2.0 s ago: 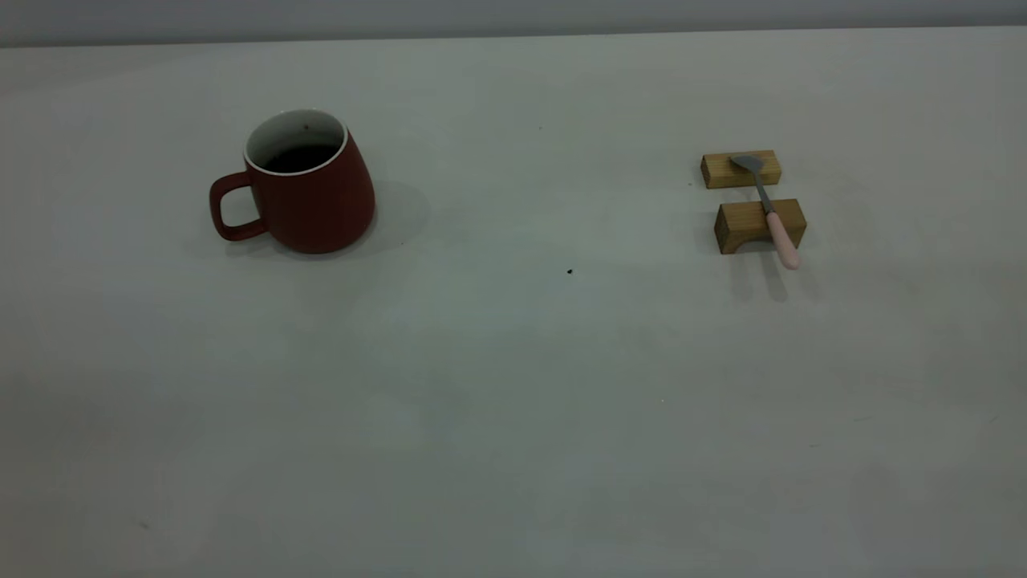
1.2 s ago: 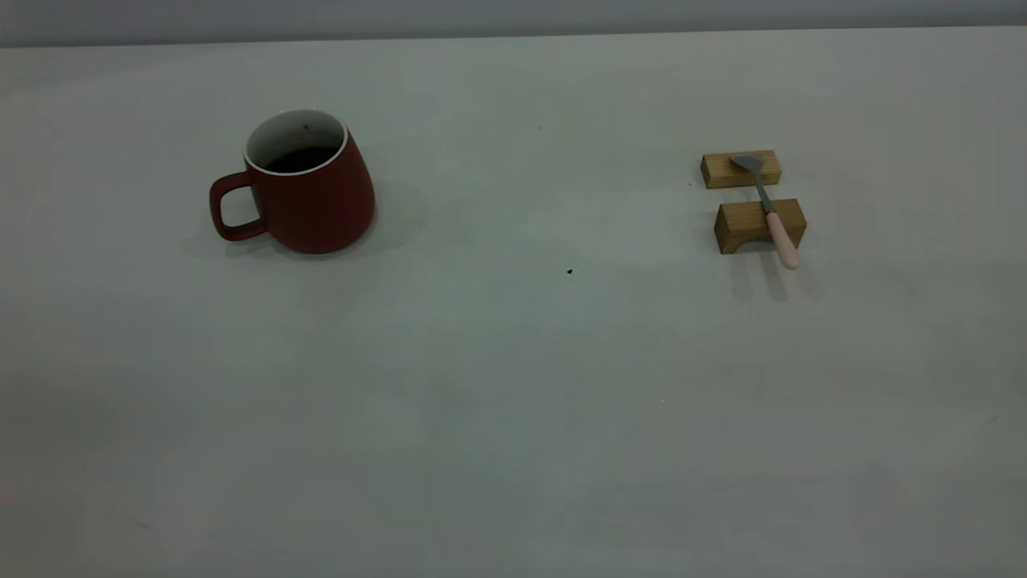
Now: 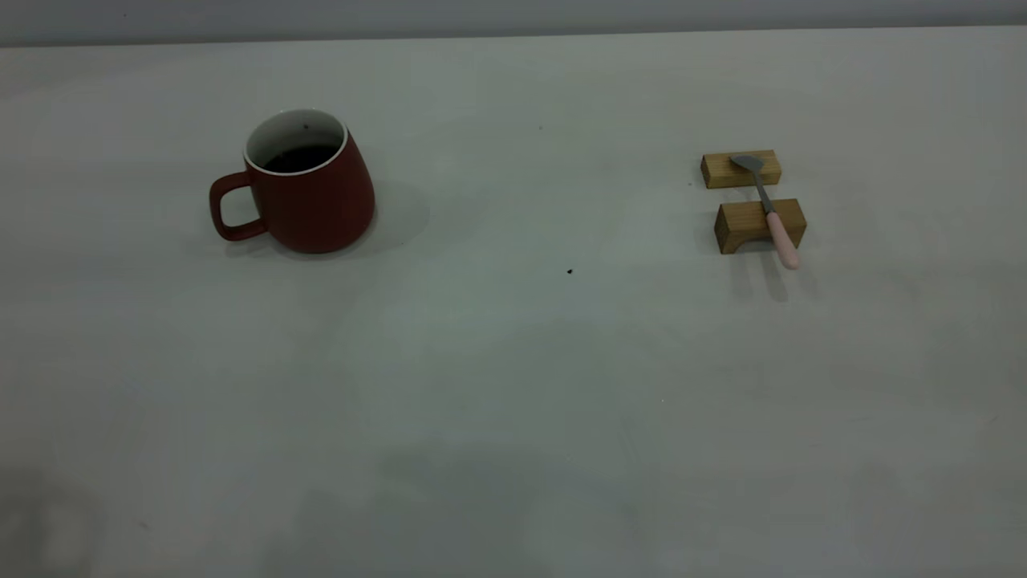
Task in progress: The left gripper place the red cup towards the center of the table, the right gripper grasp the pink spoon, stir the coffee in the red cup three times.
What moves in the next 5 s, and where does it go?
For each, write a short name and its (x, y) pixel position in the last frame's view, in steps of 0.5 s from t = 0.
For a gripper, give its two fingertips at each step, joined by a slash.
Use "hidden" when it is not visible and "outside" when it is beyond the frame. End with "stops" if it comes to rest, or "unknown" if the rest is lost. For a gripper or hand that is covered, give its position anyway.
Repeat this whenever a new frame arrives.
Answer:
red cup of coffee: (300, 183) (300, 183) (300, 183) (300, 183) (310, 183) (372, 182) (452, 184) (483, 187) stops
robot's left gripper: outside outside (49, 82)/(92, 111) (163, 119)/(171, 154) (239, 151)/(238, 185) (313, 168)/(310, 203) (402, 172)/(401, 209) (422, 175)/(422, 212) (214, 4)/(231, 42) outside outside

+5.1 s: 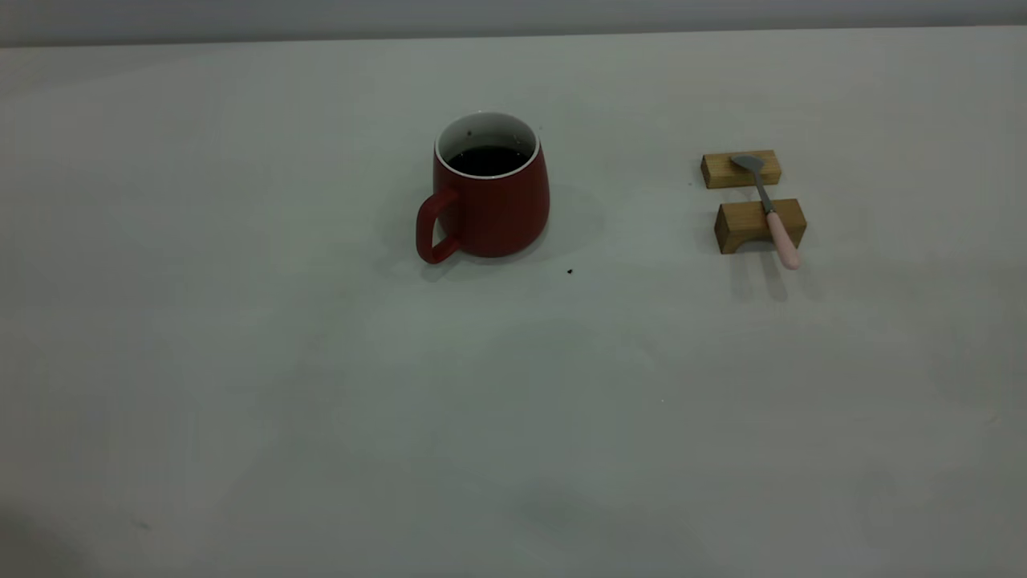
pink-handled spoon: (769, 210) (769, 210) (769, 210) (769, 210) (769, 210) (769, 210) (769, 210) (772, 195) (776, 180) hidden hidden
robot's right gripper: outside outside outside outside (866, 102)/(941, 118) (773, 181)/(842, 182) (751, 213)/(816, 213) (741, 258)/(804, 256) (771, 249)/(786, 248) (550, 65)/(565, 77) outside

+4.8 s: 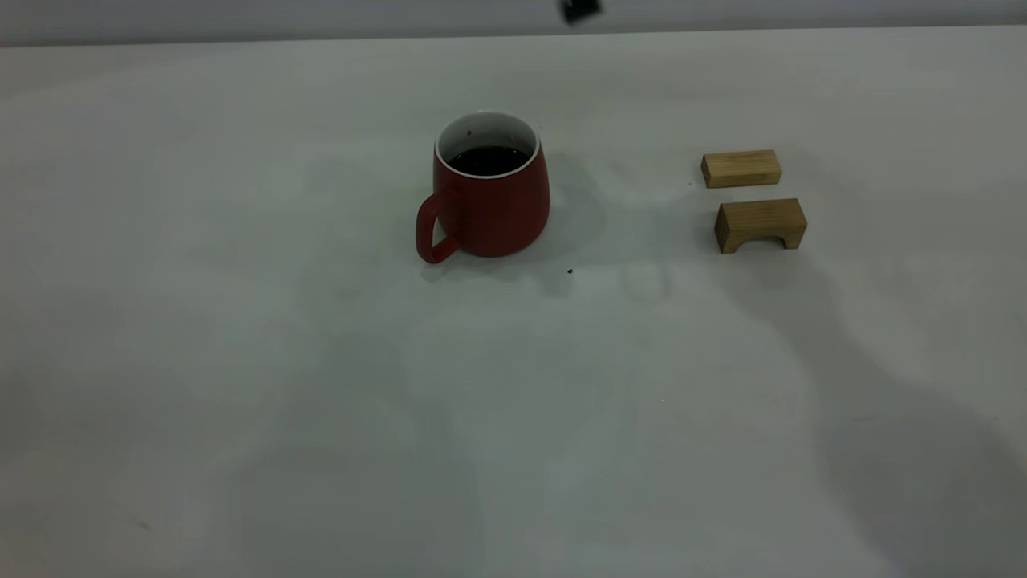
pink-handled spoon: hidden (480, 3) (489, 125) (487, 113) (488, 107) (494, 110) (483, 122) (478, 107) (471, 123) (462, 162) (462, 162)
robot's right gripper: outside outside (458, 81)/(455, 93) (419, 52)/(417, 64) (464, 75)/(461, 86) (431, 44)/(429, 56) (411, 70)/(410, 82) (448, 35)/(446, 47) (442, 54)/(440, 78) (442, 48)/(480, 136) (649, 6)/(687, 11)

